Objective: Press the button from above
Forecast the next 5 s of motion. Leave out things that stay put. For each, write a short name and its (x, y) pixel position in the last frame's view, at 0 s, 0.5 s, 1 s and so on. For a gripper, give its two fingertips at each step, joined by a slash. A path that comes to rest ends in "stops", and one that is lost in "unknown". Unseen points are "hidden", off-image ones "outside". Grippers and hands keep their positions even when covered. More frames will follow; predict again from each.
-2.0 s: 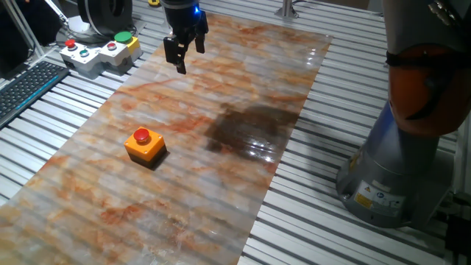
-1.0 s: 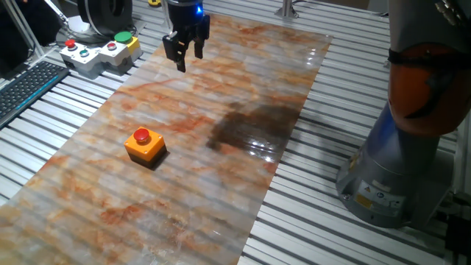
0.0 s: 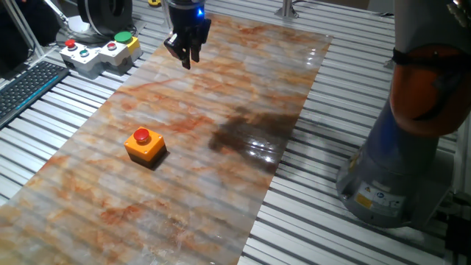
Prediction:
black two-finger gripper: (188, 68)/(196, 61) (188, 68)/(196, 61) (179, 75)/(193, 64) (180, 75)/(192, 66) (180, 75)/(191, 66) (180, 75)/(191, 66) (161, 76)/(175, 65) (155, 75)/(167, 66) (142, 84)/(158, 72) stops

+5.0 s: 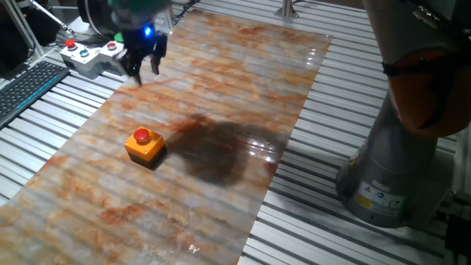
black two-finger gripper: (140, 85)/(157, 74) (140, 85)/(157, 74) (138, 104)/(148, 96) (135, 105)/(150, 94) (125, 105)/(143, 93) (114, 111)/(133, 99) (119, 139)/(138, 127) (121, 142)/(139, 130) (121, 142)/(139, 130) (121, 142)/(139, 130) (122, 146)/(141, 134)

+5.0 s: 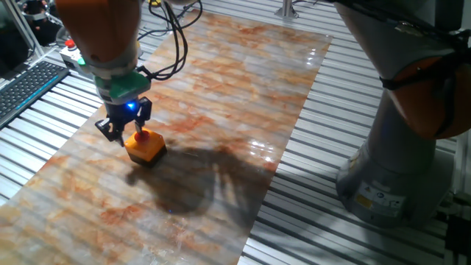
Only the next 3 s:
black two-finger gripper: (122, 146)/(141, 134) (121, 133)/(139, 121) (130, 115)/(146, 102) (130, 115)/(146, 102) (135, 107)/(150, 94) (146, 97)/(160, 84) (146, 97)/(160, 84)

